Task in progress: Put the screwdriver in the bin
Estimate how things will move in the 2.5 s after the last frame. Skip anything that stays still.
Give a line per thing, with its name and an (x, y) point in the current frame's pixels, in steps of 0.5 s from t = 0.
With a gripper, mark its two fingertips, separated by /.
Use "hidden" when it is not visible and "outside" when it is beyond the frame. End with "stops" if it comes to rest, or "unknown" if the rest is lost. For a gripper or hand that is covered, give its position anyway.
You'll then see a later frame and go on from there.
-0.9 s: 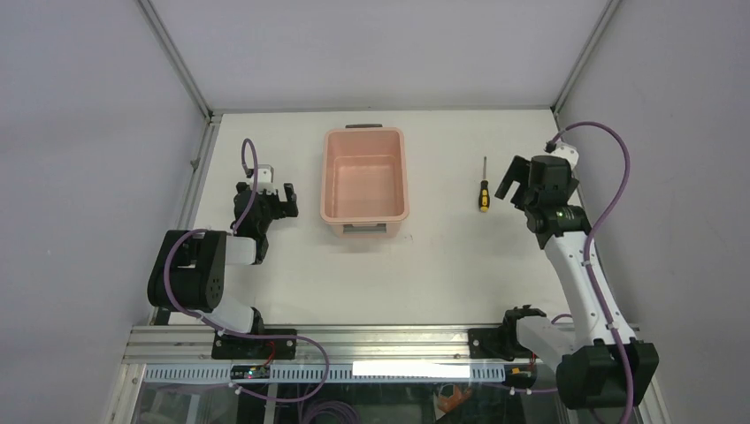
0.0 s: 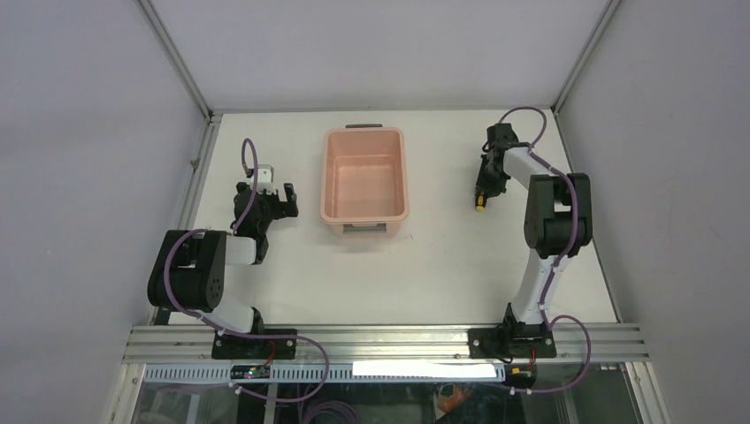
black and yellow screwdriver: (483, 184) (423, 173) (369, 179) (370, 192) stops
right gripper: (477, 193)/(488, 197) (418, 184)/(429, 185) (366, 191)/(378, 190) (377, 177)/(392, 175) (429, 161)/(446, 161) (491, 169)/(507, 171)

